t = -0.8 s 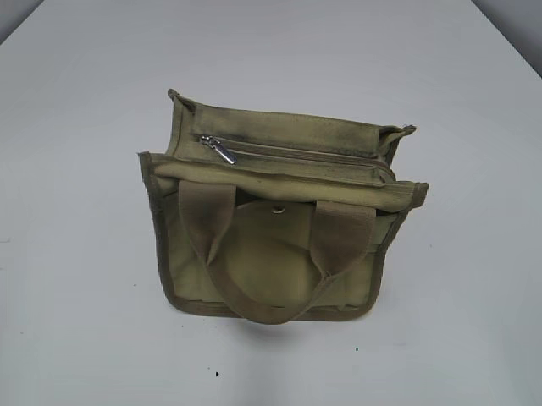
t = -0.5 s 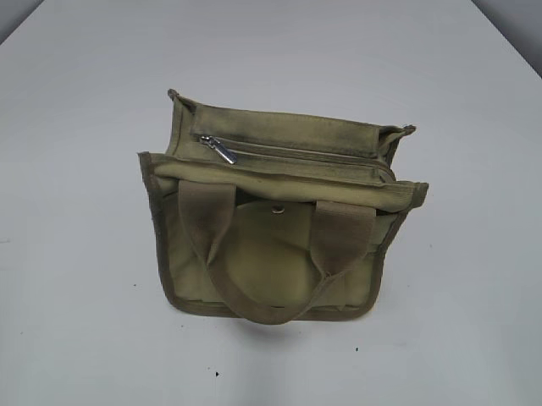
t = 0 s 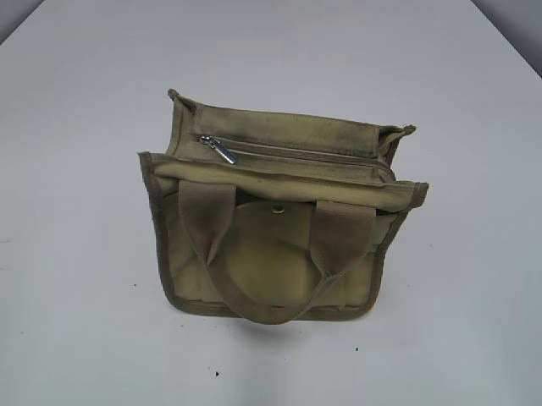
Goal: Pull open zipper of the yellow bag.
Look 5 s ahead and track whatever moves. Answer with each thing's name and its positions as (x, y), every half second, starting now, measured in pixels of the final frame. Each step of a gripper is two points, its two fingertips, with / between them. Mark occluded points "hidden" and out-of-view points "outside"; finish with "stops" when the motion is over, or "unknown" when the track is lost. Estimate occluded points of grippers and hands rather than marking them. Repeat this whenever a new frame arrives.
olive-yellow canvas bag: (278, 211) (278, 211) (278, 211) (278, 211) (278, 211) (279, 209) (281, 209) (283, 210) (285, 209) (287, 208) (289, 207)
robot's left gripper: outside outside outside (59, 129)/(76, 108) (167, 118)/(185, 99) (218, 125)/(235, 110) (230, 112)/(232, 111) (231, 115)/(233, 113) (232, 114)/(233, 112) (234, 112)/(235, 111) (238, 111)/(240, 109)
robot's right gripper: outside outside outside (462, 163)/(511, 120) (315, 128)/(348, 87) (282, 115)/(308, 83) (239, 121)/(253, 95) (215, 141)/(229, 115) (212, 135)/(230, 112) (230, 153)/(241, 137) (256, 158)/(256, 158)

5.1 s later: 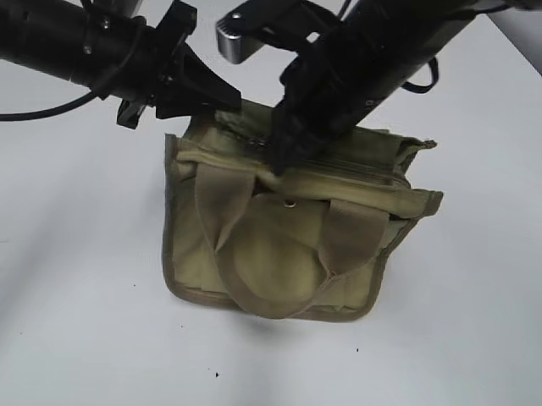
olive-yellow canvas bag: (290, 207) (290, 207) (291, 207) (285, 208) (279, 208) stops
robot's left gripper: (240, 109)/(241, 108) (242, 106)/(243, 105) (242, 106)/(243, 105) (232, 108)/(241, 99) (87, 62)/(121, 54) outside stops
robot's right gripper: (281, 159)/(281, 158) (420, 170)/(421, 170) (450, 172)/(450, 172) (449, 171)/(469, 163) (520, 240)/outside outside outside outside outside outside outside

